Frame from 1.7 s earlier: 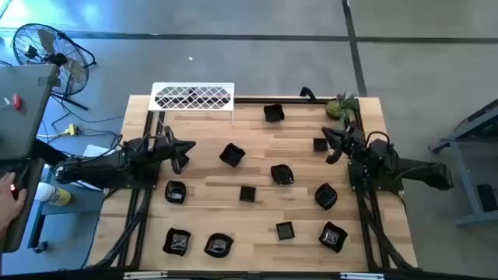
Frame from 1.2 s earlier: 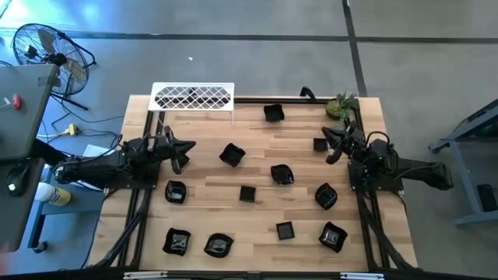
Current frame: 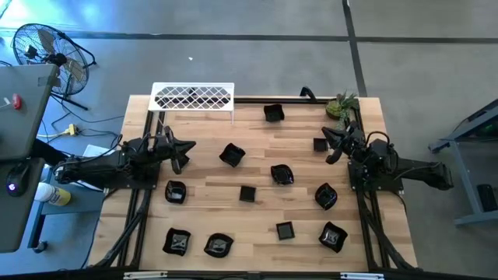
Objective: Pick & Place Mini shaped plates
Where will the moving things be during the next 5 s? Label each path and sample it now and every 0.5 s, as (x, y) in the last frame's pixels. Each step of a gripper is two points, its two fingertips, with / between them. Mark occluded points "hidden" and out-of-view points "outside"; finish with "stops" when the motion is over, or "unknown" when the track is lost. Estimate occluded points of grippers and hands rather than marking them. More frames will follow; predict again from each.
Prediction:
robot's left gripper: (197, 145)/(197, 145) (197, 145)/(197, 145) (198, 148)/(198, 148) (203, 148)/(204, 151) (189, 158)/(192, 161) (185, 159)/(188, 162) (184, 160)/(186, 163) (185, 157)/(187, 160) (184, 159)/(189, 164) (187, 160)/(191, 164) (182, 163)/(186, 167)

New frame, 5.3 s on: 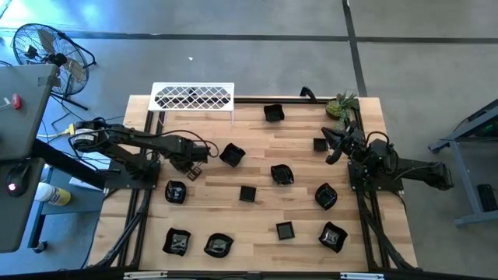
small flat black square plate: (181, 160) (183, 158) hidden hidden hidden hidden hidden hidden (218, 94) stops
robot's left gripper: (183, 165)/(185, 167) (185, 162)/(185, 162) (202, 139)/(202, 139) (217, 103)/(217, 103) (215, 96)/(215, 96) (216, 98)/(216, 98) (217, 97)/(217, 100) (223, 98)/(224, 101) (227, 123)/(227, 123) (228, 156)/(228, 156) (222, 151)/(226, 155)

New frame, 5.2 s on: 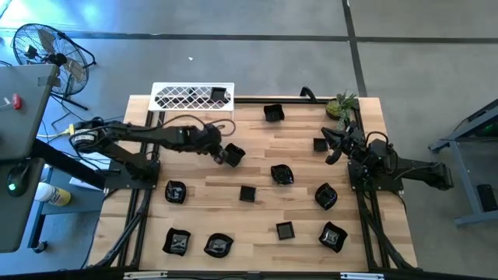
black wavy-edged mini plate: (232, 155) (231, 156) (230, 157) (222, 141) (202, 106) (192, 90) stops
robot's left gripper: (217, 145)/(222, 149) (220, 148)/(225, 152) (223, 152)/(223, 152) (221, 138)/(221, 138) (191, 99)/(191, 99) (180, 84)/(180, 84) (185, 87)/(185, 87) (182, 84)/(183, 85) (176, 80)/(179, 81) (170, 88)/(170, 88) (172, 88)/(172, 88)

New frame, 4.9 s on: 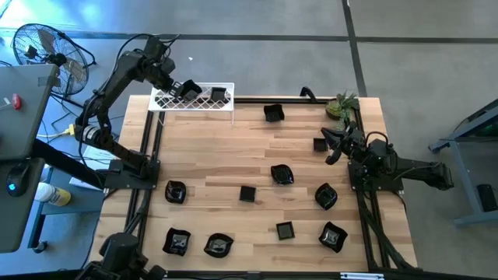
robot's left gripper: (171, 88)/(171, 88) (172, 88)/(172, 88) (177, 89)/(177, 89) (171, 87)/(171, 87) (201, 116)/(201, 116) (213, 142)/(213, 142) (218, 145)/(218, 145) stops
robot's right gripper: (322, 129)/(322, 129) (322, 129)/(322, 129) (322, 129)/(322, 129) (322, 129)/(322, 129) (323, 128)/(324, 127) (315, 138)/(315, 138) (317, 173)/(320, 170) (319, 192)/(319, 187) (318, 190)/(318, 184) (322, 193)/(321, 192) (311, 192)/(311, 192)

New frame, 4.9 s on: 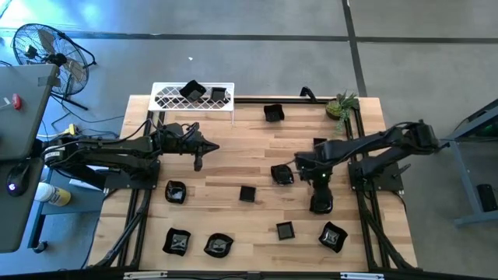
black rounded mini plate: (321, 203) (321, 203) (322, 205) (319, 208) (301, 201) (246, 163) (236, 151) stops
robot's right gripper: (316, 192)/(316, 192) (316, 189)/(316, 186) (316, 197)/(316, 193) (316, 201)/(316, 200) (301, 198)/(301, 198) (249, 157)/(249, 157) (244, 146)/(244, 146) (245, 147)/(246, 147) (258, 142)/(258, 142) (263, 140)/(263, 140) (262, 147)/(262, 146)

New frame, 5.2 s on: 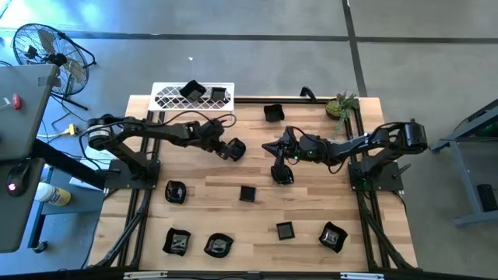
black rounded mini plate: (235, 149) (235, 150) (234, 151) (224, 143) (197, 122) (170, 101) (163, 96) (162, 96) (165, 96) stops
robot's left gripper: (224, 146)/(227, 149) (227, 150)/(229, 151) (229, 150)/(229, 150) (217, 139)/(217, 139) (179, 115)/(179, 115) (155, 96)/(155, 96) (152, 94)/(152, 94) (152, 95)/(152, 95) (156, 95)/(156, 95) stops

